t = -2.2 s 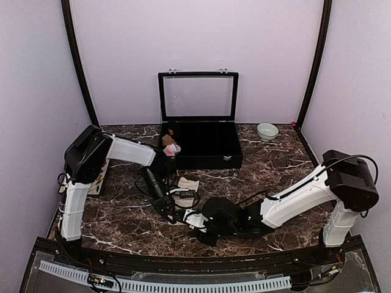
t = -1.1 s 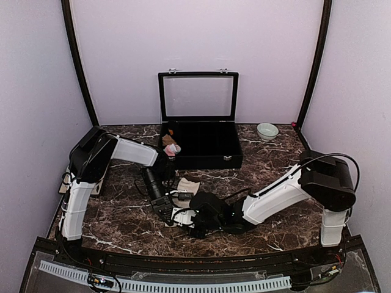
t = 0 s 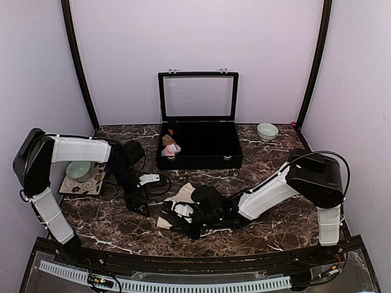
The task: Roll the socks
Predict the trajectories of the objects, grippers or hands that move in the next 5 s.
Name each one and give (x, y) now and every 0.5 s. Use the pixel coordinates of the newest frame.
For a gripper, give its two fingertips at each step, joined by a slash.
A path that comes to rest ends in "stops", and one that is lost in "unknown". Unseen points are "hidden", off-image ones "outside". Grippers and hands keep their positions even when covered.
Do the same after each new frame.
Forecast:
robot's left gripper: (148, 200)/(149, 216) (147, 189)/(143, 214) (166, 216)/(157, 234) (167, 217)/(160, 232) (170, 210)/(161, 233) (146, 179)/(145, 204) (137, 180)/(140, 201) (159, 218)/(153, 232) (165, 219)/(160, 231) (165, 216)/(161, 228) (165, 217)/(162, 227)

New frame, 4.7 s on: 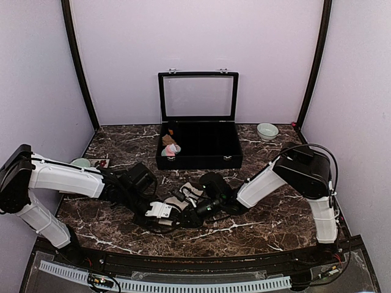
robot's left gripper: (165, 216)/(161, 228) (165, 219)/(162, 228) (168, 221)/(167, 222) (170, 222)/(169, 224) (170, 223)/(169, 224) stops
robot's right gripper: (177, 228)/(177, 228) (177, 228)/(177, 227) (183, 229)/(185, 227) (209, 225)/(222, 212) (212, 233)/(224, 216) (192, 237)/(196, 221) (182, 229)/(183, 220) (180, 231)/(180, 220) (178, 228)/(179, 216) (180, 226)/(181, 218) (179, 225)/(179, 223)

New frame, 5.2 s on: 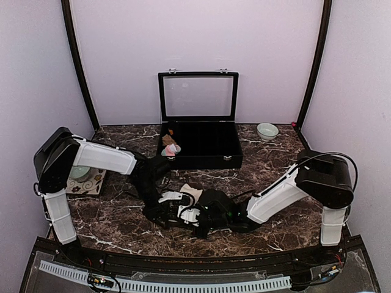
beige and brown socks: (183, 205) (184, 205) (184, 205) (183, 204) (183, 204) (182, 203) (182, 202) (180, 203) (176, 208) stops
robot's left gripper: (168, 221)/(167, 227) (151, 211)/(150, 221) (168, 213)/(166, 222) (174, 215)/(171, 224) (172, 215)/(170, 224) (176, 219)/(175, 221) (173, 219)/(172, 221) (172, 220)/(172, 221) (167, 226)/(167, 227) stops
robot's right gripper: (179, 225)/(179, 224) (181, 224)/(181, 224) (182, 224)/(182, 223) (180, 224)/(181, 224) (180, 225)/(181, 224) (182, 225)/(187, 217) (209, 223)/(220, 210) (213, 210)/(225, 197) (197, 231)/(200, 218) (175, 231)/(175, 220) (174, 226)/(174, 224)

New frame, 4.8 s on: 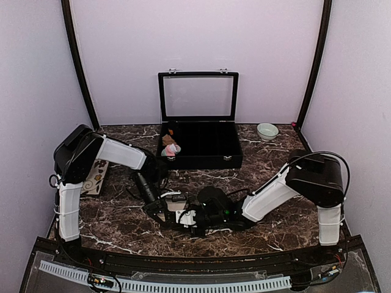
robot's left gripper: (167, 226)/(167, 227) (156, 216)/(155, 222) (142, 206)/(142, 215) (159, 218)/(157, 227) (165, 214)/(162, 223) (169, 210)/(167, 218) (166, 213)/(165, 216) stops
robot's right gripper: (174, 229)/(174, 222) (174, 226)/(174, 224) (174, 221)/(174, 220) (174, 222)/(175, 221) (175, 222)/(175, 222) (175, 222)/(176, 221) (175, 221)/(176, 220) (180, 223)/(183, 218) (203, 221)/(218, 204) (202, 222)/(210, 201) (176, 224)/(176, 211)

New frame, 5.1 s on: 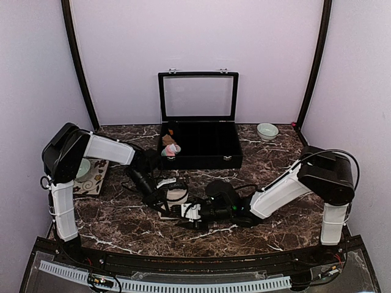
robot's left gripper: (167, 214)/(167, 215) (167, 214)/(167, 215) (166, 215)/(166, 216) (157, 211)/(156, 216) (145, 199)/(144, 206) (155, 214)/(153, 223) (163, 212)/(162, 220) (166, 213)/(165, 215) (169, 212)/(168, 213) (168, 212)/(167, 213) (165, 215)/(164, 215)
robot's right gripper: (176, 225)/(175, 212) (175, 221)/(175, 214) (173, 218)/(173, 213) (171, 218)/(171, 217) (171, 217)/(171, 216) (172, 219)/(173, 219) (173, 217)/(173, 217) (175, 218)/(176, 217) (178, 217)/(185, 209) (200, 211)/(213, 202) (189, 219)/(195, 198)

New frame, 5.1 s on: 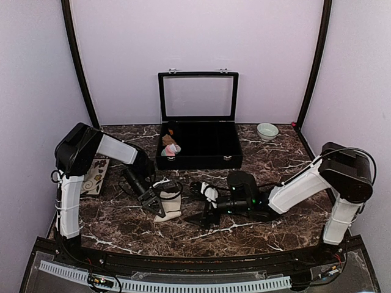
robot's left gripper: (163, 217)/(163, 217) (160, 220)/(160, 220) (160, 220)/(160, 220) (148, 202)/(148, 209) (154, 212)/(152, 221) (161, 211)/(159, 218) (164, 212)/(161, 220) (165, 210)/(160, 224) (166, 209)/(162, 224) (167, 214)/(166, 216) (168, 218)/(167, 219)
robot's right gripper: (185, 220)/(190, 199) (172, 225)/(172, 215) (168, 222)/(168, 219) (169, 221)/(169, 220) (170, 218)/(170, 217) (171, 217)/(171, 217) (173, 217)/(173, 217) (173, 218)/(174, 217) (175, 217)/(175, 217) (179, 217)/(179, 216) (202, 221)/(214, 203)

